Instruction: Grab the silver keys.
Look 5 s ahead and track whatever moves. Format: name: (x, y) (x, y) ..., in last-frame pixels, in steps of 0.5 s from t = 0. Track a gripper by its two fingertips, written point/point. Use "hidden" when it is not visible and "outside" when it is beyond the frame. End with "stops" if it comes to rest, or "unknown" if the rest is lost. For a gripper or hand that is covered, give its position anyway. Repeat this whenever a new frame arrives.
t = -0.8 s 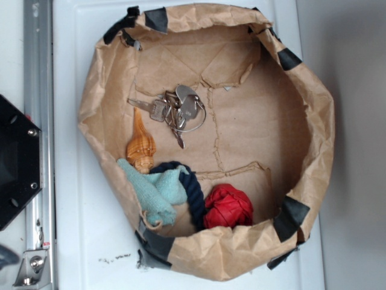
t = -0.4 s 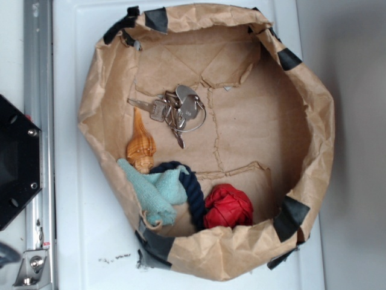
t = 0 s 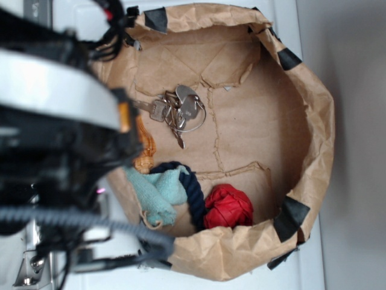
robot's right gripper: (97, 145)/(97, 234) (170, 134)/(165, 203) (201, 120)/(196, 177) (206, 119)/(203, 174) (212, 121)/(213, 175) (208, 121)/(216, 171) (205, 121)/(213, 171) (196, 127)/(200, 176) (197, 128)/(201, 177) (197, 129)/(201, 175) (188, 143)/(190, 171)

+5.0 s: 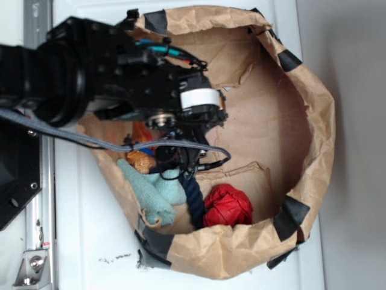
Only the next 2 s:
robot's right gripper: (188, 143)/(190, 171) (181, 151)/(181, 167) (182, 153)/(182, 166) (175, 154)/(176, 168) (244, 151)/(248, 168)

